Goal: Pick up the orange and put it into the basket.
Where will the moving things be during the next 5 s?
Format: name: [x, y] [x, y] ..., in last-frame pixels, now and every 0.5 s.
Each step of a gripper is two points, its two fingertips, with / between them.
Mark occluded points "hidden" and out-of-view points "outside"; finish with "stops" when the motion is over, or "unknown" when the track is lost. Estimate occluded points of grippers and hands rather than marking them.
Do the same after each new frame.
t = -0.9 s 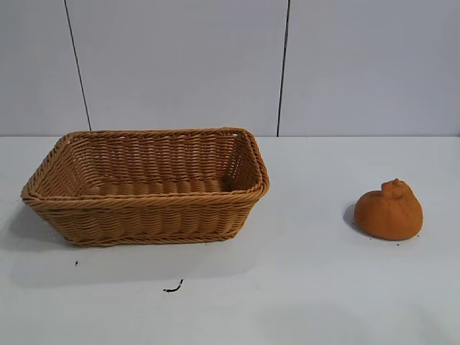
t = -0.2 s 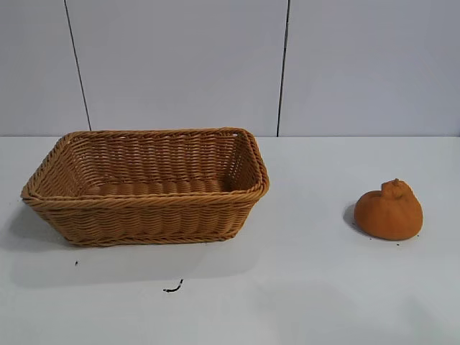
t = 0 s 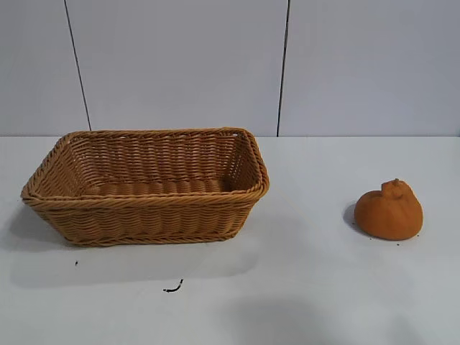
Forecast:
orange plush fruit: [389, 211] [389, 211] [389, 211] [389, 211] [390, 203] [394, 99] [312, 75] [207, 113] [160, 162] [167, 182] [171, 187]
black robot gripper: outside [438, 68]/[459, 75] [387, 137]/[459, 147] [365, 204]/[434, 214] [390, 208]/[413, 198] [392, 103]/[418, 92] [309, 80]/[334, 65] [205, 120]/[228, 105] [157, 169]/[179, 155] [138, 144]/[192, 137] [203, 92]/[268, 91]

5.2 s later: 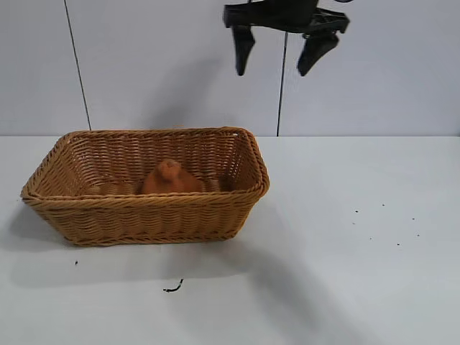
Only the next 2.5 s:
black robot gripper: [240, 75]/[302, 75] [338, 68]/[401, 73] [369, 111]/[441, 112] outside outside outside

